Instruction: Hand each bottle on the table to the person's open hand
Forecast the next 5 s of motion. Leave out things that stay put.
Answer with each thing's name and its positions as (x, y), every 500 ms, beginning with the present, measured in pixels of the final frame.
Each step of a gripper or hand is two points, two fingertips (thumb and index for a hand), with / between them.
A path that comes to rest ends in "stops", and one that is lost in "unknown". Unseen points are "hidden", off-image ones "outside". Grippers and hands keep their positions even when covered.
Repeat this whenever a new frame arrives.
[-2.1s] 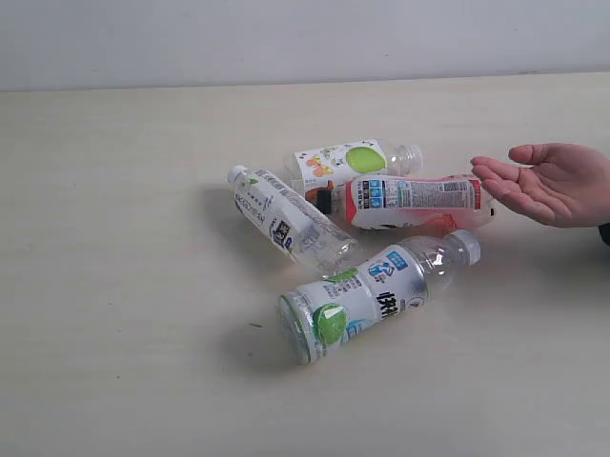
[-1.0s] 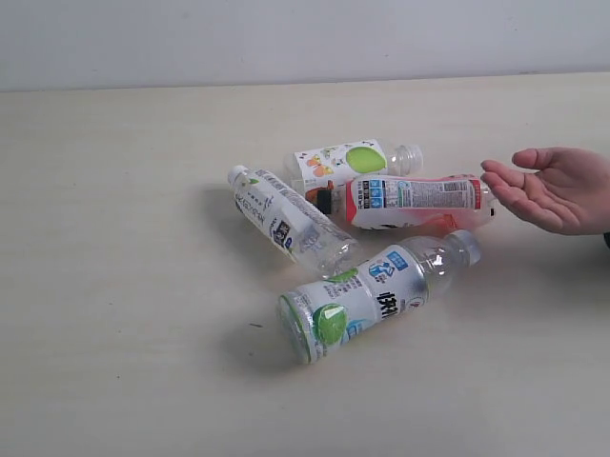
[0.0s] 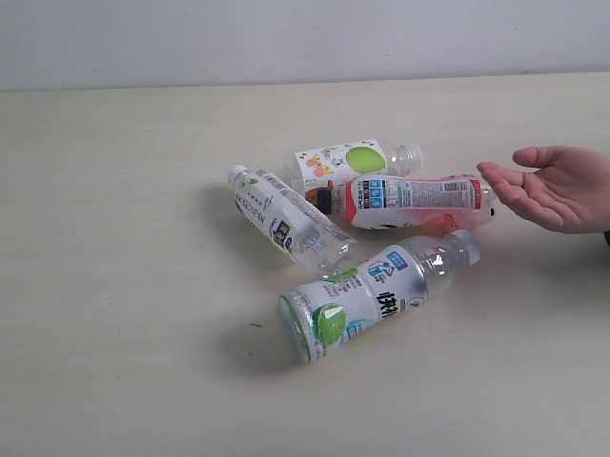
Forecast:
large bottle with lime label: (374, 295) (374, 295) (374, 295) (374, 295) (374, 295) (374, 295) (373, 295) (373, 292) (373, 289) (376, 291) (425, 273)
robot's left gripper: outside (161, 153)/(162, 154) (299, 200)/(320, 225) (361, 209)/(404, 282) (373, 226)/(415, 295) (379, 239)/(420, 307) (386, 247)/(426, 313) (379, 273)/(415, 339) (380, 278)/(410, 334) (375, 276)/(406, 332) (403, 273)/(449, 341)

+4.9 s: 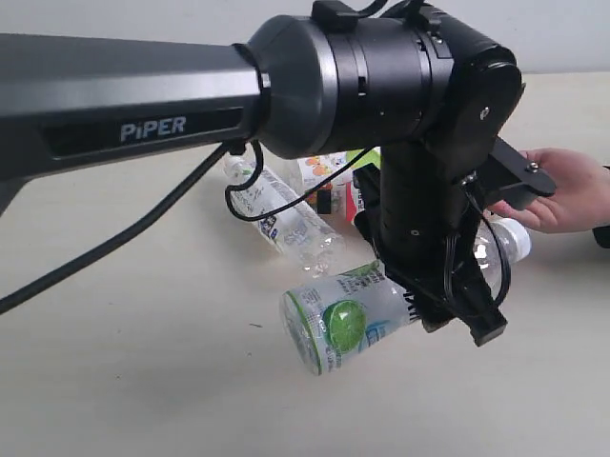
large bottle with lime label: (399, 296) (526, 181) (530, 148) (549, 148) (556, 169) (552, 182) (553, 184) (553, 191) (555, 192) (558, 191) (567, 186)
person's hand: (507, 158)/(474, 168) (502, 162)/(462, 175) (503, 165)/(464, 177) (504, 169)/(466, 181) (506, 174)/(470, 188) (508, 177)/(473, 196) (508, 179)/(473, 198) (509, 183)/(472, 201) (510, 182)/(471, 202) (512, 179)/(471, 200) (516, 170)/(489, 178)
robot's left gripper: (401, 277)/(444, 344) (510, 176)/(601, 211) (518, 145)/outside (540, 176)/outside (557, 188)/outside (549, 199)/outside (543, 215)/outside (550, 213)/outside (543, 215)/outside (541, 213)/outside (520, 183)/outside

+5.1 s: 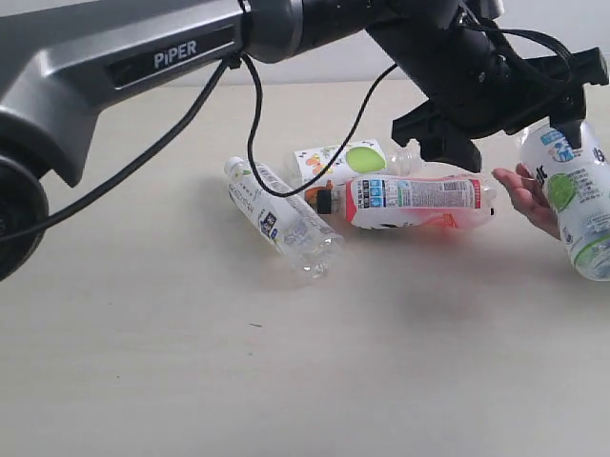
large bottle with lime label: (569, 185) (600, 135) hidden hidden hidden hidden hidden hidden hidden hidden hidden
person's hand: (518, 169)/(494, 172) (606, 150)/(566, 150) outside outside (558, 201)/(538, 234) (481, 192)/(437, 209) (481, 192)/(433, 213) (480, 192)/(430, 215) (478, 194)/(429, 216) stops
robot's left gripper: (504, 181)/(608, 162) (440, 148)/(496, 155) (419, 113)/(420, 113) (287, 129)/(288, 130) (198, 117)/(199, 117) (168, 119)/(168, 120) (226, 69)/(226, 70) (266, 158)/(266, 159) (283, 162)/(283, 163) (309, 161)/(252, 208) (318, 188)/(263, 228)

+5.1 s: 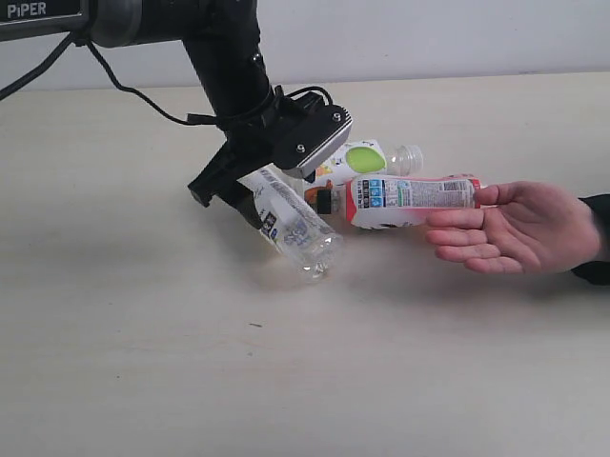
slim clear bottle with white label: (283, 216) (283, 216) (279, 221) (279, 223) (278, 219) (268, 204) (260, 182) (363, 188) (465, 202) (508, 227) (521, 250)
person's hand: (475, 196)/(426, 219) (475, 197)/(426, 220) (473, 200)/(426, 224) (472, 201)/(426, 224) (471, 201)/(427, 224) (470, 201)/(425, 223) (469, 201)/(425, 223) (469, 201)/(423, 224) (470, 203)/(421, 225) (475, 208)/(423, 230) (483, 216)/(431, 237)
robot's left gripper: (315, 191)/(260, 231) (313, 201)/(260, 242) (313, 217)/(262, 255) (312, 219)/(269, 253) (308, 224)/(265, 258) (300, 205)/(258, 243) (284, 183)/(242, 221) (358, 188)/(303, 227) (510, 173)/(438, 219) (576, 221)/(502, 262) (579, 252)/(509, 291)

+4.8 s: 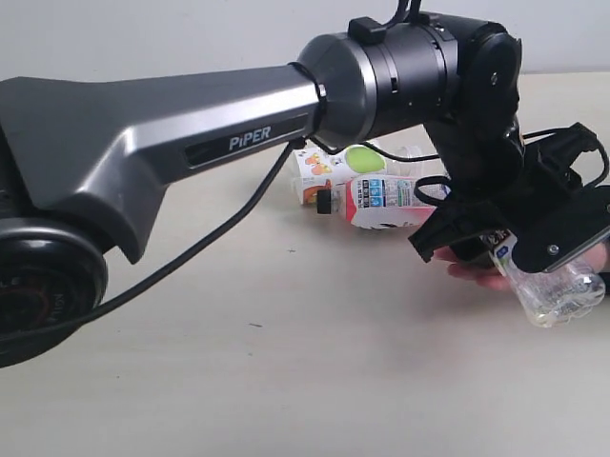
slim clear bottle with white label: (518, 249) (526, 251) (532, 249) (535, 246) (551, 238) (578, 227) hidden hidden hidden hidden hidden
person's hand: (481, 215)/(429, 237) (485, 217)/(434, 238) (486, 216)/(436, 238) (487, 214)/(435, 237) (523, 206)/(469, 236) (581, 195)/(526, 236) outside outside outside (475, 191)/(436, 209) (473, 192)/(433, 209)
robot's left gripper: (578, 240)/(507, 279) (596, 245)/(527, 288) (602, 240)/(530, 287) (600, 231)/(522, 289) (583, 208)/(506, 271) (552, 161)/(485, 235) (401, 109)/(380, 169) (354, 118)/(354, 119) (348, 102)/(348, 103) (269, 135)/(270, 136) (279, 126)/(279, 126)

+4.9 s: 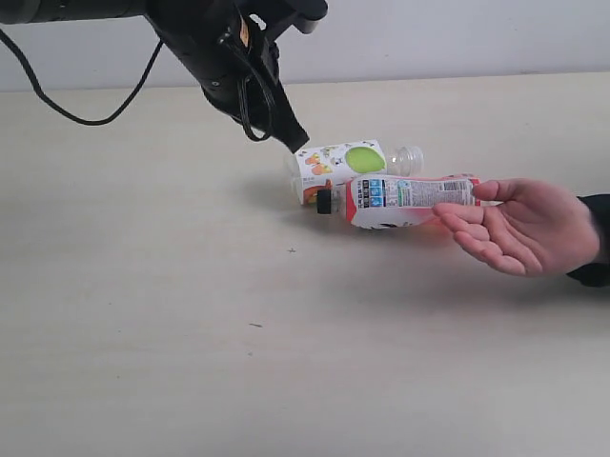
pink bottle with black cap: (410, 202) (410, 202) (410, 202) (410, 202) (410, 202) (410, 202) (410, 202) (410, 202) (425, 197) stops
person's hand: (473, 191)/(434, 208) (472, 193)/(431, 211) (472, 197)/(430, 217) (472, 199)/(434, 218) (470, 202)/(434, 220) (468, 204)/(434, 222) (464, 205)/(428, 224) (463, 207)/(426, 225) (463, 208)/(429, 228) stops
robot's left gripper: (276, 122)/(277, 122) (274, 138)/(275, 138) (295, 108)/(295, 109) (320, 85)/(326, 101) (324, 97)/(346, 158) (323, 128)/(341, 188) (330, 127)/(346, 187) (332, 127)/(349, 188) (329, 148)/(346, 207) (329, 145)/(348, 204) (323, 164)/(338, 214)

